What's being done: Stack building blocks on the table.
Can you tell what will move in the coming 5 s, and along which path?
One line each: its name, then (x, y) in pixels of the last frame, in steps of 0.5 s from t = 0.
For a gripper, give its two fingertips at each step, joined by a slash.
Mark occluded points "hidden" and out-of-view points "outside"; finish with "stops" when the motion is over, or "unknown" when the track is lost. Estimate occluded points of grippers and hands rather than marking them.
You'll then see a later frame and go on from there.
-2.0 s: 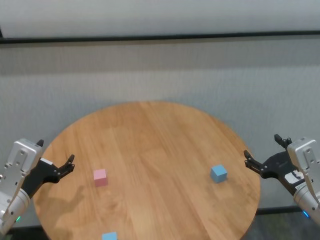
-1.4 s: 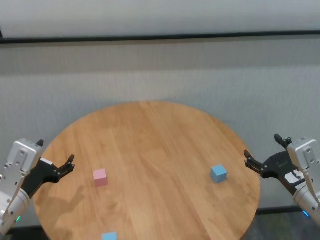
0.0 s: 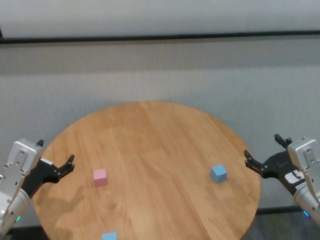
robot's left gripper: (43, 137)/(71, 152) (51, 142)/(77, 159) (61, 155)/(85, 177) (81, 177)/(101, 204) (97, 195)/(114, 224) (104, 204)/(119, 234) (108, 211)/outside (110, 215)/outside (111, 216)/outside (112, 218)/outside (112, 219)/outside

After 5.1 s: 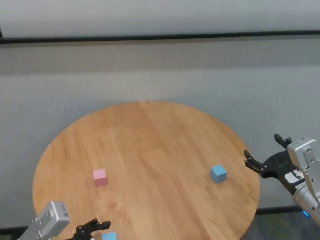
blue cube block: (110, 239) (110, 239) (110, 239) (110, 239) (110, 239) (112, 223) (124, 192) (139, 170) (146, 164) (152, 167) (153, 169)
robot's left gripper: (112, 220)/outside (112, 221)/outside (113, 223)/outside (115, 226)/outside (115, 227)/outside (117, 209)/(123, 220) (127, 179)/(134, 189) (140, 157)/(148, 167) (148, 153)/(155, 162) (153, 156)/(160, 165) (155, 158)/(162, 166)

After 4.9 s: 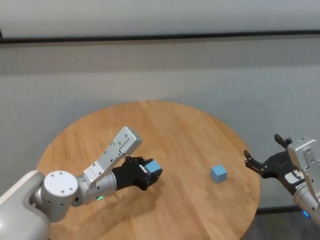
robot's left gripper: (155, 158)/(162, 166) (155, 159)/(162, 167) (154, 160)/(161, 168) (151, 155)/(162, 167) (139, 143)/(156, 161) (118, 141)/(137, 162) (103, 145)/(122, 167) stops
robot's right gripper: (246, 151)/(274, 137) (246, 151)/(274, 137) (246, 151)/(274, 137) (246, 151)/(274, 137) (246, 151)/(274, 137) (246, 151)/(274, 137) (244, 151)/(272, 138) (236, 154)/(264, 145) (225, 163)/(253, 160) (218, 172)/(245, 169) (219, 177)/(247, 173)

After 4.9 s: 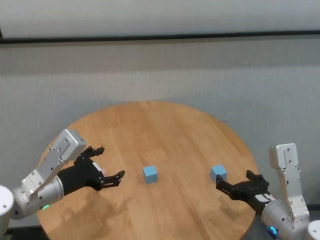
robot's right gripper: (218, 176)/(246, 173) (221, 179)/(248, 173) (217, 177)/(243, 170) (214, 175)/(240, 167) (211, 176)/(237, 167) (206, 177)/(231, 168) (203, 176)/(227, 168) (201, 175)/(225, 167) stops

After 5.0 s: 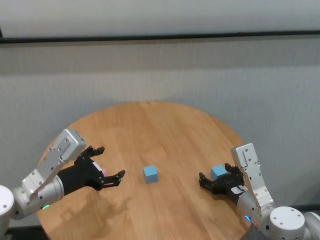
blue cube block: (218, 173) (218, 174) (215, 172) (208, 161) (185, 164) (160, 169) (152, 173) (154, 168) (152, 168) (150, 168) (150, 165)
robot's right gripper: (201, 174)/(224, 166) (204, 172)/(221, 167) (206, 168)/(216, 165) (196, 161)/(205, 157) (172, 162)/(181, 158) (150, 167)/(159, 163) (142, 170)/(151, 166) (143, 167)/(152, 163) (141, 166)/(150, 161) stops

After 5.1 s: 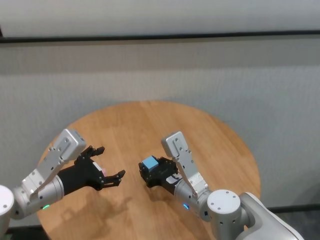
robot's left gripper: (104, 145)/(124, 167) (104, 145)/(124, 167) (104, 145)/(124, 167) (104, 145)/(124, 167) (104, 145)/(124, 167) (104, 145)/(124, 167) (104, 145)/(124, 167) (104, 145)/(124, 167) (97, 153)/(116, 174) (88, 160)/(107, 181) (90, 160)/(109, 179)
robot's right gripper: (140, 165)/(149, 160) (140, 165)/(149, 160) (139, 164)/(148, 159) (138, 164)/(148, 159) (136, 162)/(152, 154) (144, 153)/(166, 143) (171, 145)/(196, 136) (193, 146)/(217, 139) stops

